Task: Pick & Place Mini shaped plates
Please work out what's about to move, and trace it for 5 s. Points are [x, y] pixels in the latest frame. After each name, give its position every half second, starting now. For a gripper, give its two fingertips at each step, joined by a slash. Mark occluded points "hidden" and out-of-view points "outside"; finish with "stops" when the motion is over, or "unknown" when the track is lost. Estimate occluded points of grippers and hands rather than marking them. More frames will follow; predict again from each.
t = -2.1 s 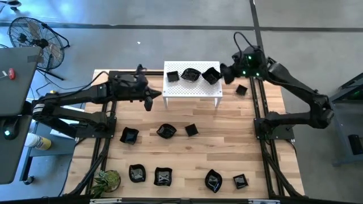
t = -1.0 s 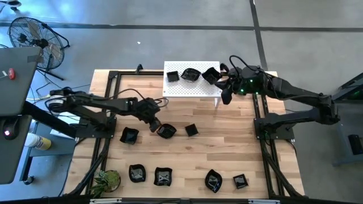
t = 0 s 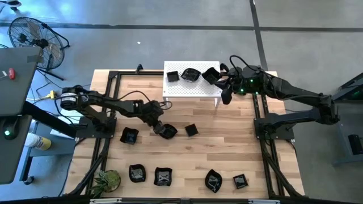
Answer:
black leaf-shaped mini plate: [168, 131] [167, 131] [170, 113] [184, 80] [191, 74] stops
robot's left gripper: [163, 127]/[164, 128] [165, 127]/[165, 127] [165, 103]/[165, 103] [178, 70]/[178, 70] [184, 70]/[184, 70] [184, 69]/[185, 69] [180, 63]/[182, 64] [172, 77]/[172, 77] [154, 87]/[154, 87] [153, 91]/[153, 91] [153, 92]/[153, 92]
robot's right gripper: [214, 84]/[215, 84] [215, 83]/[215, 83] [214, 83]/[215, 83] [214, 82]/[214, 82] [214, 82]/[214, 82] [214, 82]/[214, 82] [214, 83]/[214, 83] [204, 109]/[204, 109] [193, 127]/[193, 127] [192, 132]/[192, 132] [197, 129]/[200, 128]

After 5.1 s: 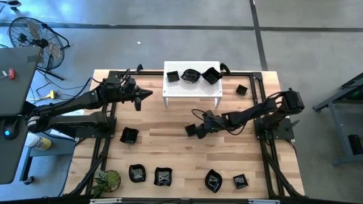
small black square plate: [192, 130] [191, 130] [191, 130] [188, 126] [181, 117] [176, 93] [173, 74] [173, 75] stops
robot's left gripper: [153, 92]/[153, 92] [152, 93]/[152, 93] [152, 93]/[152, 93] [152, 93]/[152, 93] [152, 92]/[152, 92] [151, 90]/[151, 90] [151, 90]/[151, 90] [151, 90]/[151, 90] [151, 90]/[151, 90] [151, 93]/[151, 93] [154, 107]/[154, 107]
robot's right gripper: [197, 129]/[200, 128] [195, 129]/[197, 128] [195, 129]/[195, 129] [194, 130]/[194, 130] [186, 113]/[186, 113] [180, 72]/[180, 72] [179, 73]/[179, 73] [178, 74]/[179, 74] [177, 75]/[179, 75] [183, 91]/[183, 91] [210, 116]/[210, 116]

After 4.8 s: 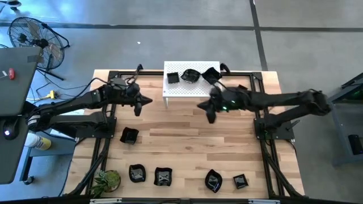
black leaf-shaped mini plate: [137, 173] [137, 173] [137, 173] [137, 173] [137, 173] [147, 165] [161, 136] [174, 96] [184, 82] [190, 73] [189, 75]
robot's left gripper: [152, 101]/[152, 101] [156, 121]/[156, 121] [150, 149]/[150, 153] [144, 163]/[143, 166] [142, 165]/[141, 168] [146, 165]/[146, 166] [158, 131]/[158, 131] [170, 70]/[170, 70] [184, 65]/[184, 65] stops
robot's right gripper: [199, 106]/[199, 106] [220, 121]/[220, 121] [222, 123]/[222, 123] [222, 123]/[222, 123] [222, 123]/[222, 123] [222, 123]/[222, 123] [222, 123]/[222, 123] [221, 117]/[221, 117] [221, 114]/[221, 114] stops

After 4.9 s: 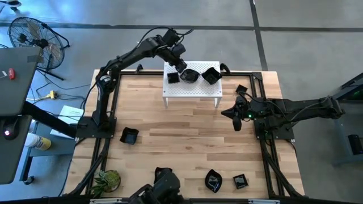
black wavy-edged square plate: [163, 176] [163, 176] [163, 176] [163, 176] [163, 176] [163, 176] [163, 176] [166, 174] [178, 151] [193, 122] [194, 124]
robot's left gripper: [184, 66]/[186, 68] [182, 69]/[182, 69] [192, 98]/[192, 98] [175, 128]/[175, 128] [159, 154]/[159, 154] [160, 162]/[160, 166] [161, 167]/[161, 172] [161, 169]/[161, 169] [179, 140]/[179, 140] [187, 121]/[187, 121] [186, 121]/[188, 122]
robot's right gripper: [221, 113]/[221, 113] [221, 114]/[221, 114] [221, 112]/[221, 112] [220, 113]/[220, 113] [216, 115]/[216, 115] [214, 115]/[214, 115] [214, 115]/[214, 115] [213, 115]/[213, 115] [216, 112]/[216, 111] [221, 106]/[221, 106] [221, 107]/[221, 107]

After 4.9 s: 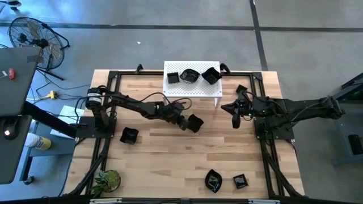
black wavy-edged square plate: [194, 124] [194, 124] [194, 124] [194, 124] [195, 121] [195, 115] [203, 93] [211, 74] stops
robot's left gripper: [187, 120]/[187, 121] [184, 119]/[185, 119] [163, 108]/[163, 108] stops
robot's right gripper: [221, 107]/[221, 107] [218, 115]/[218, 115] [205, 123]/[206, 121] [200, 120]/[202, 117] [199, 121]/[199, 121] [199, 115]/[199, 115] [217, 72]/[217, 72] [218, 70]/[218, 70] [218, 68]/[221, 67] [230, 73]/[230, 73] [230, 76]/[230, 75]

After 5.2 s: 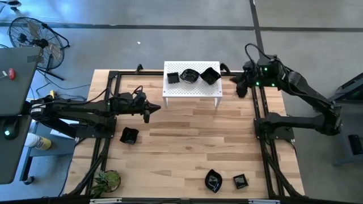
small black square plate: [240, 181] [240, 181] [240, 181] [240, 181] [240, 181] [241, 182] [241, 182] [237, 181] [221, 165] [199, 133] [181, 125]
robot's right gripper: [229, 81]/[229, 81] [227, 127]/[227, 127] [234, 159]/[233, 156] [236, 166]/[235, 162] [240, 171]/[238, 167] [240, 177]/[238, 174] [240, 180]/[240, 178] [238, 179]/[238, 179] [222, 161]/[222, 161] [203, 130]/[203, 130] [184, 125]/[185, 125]

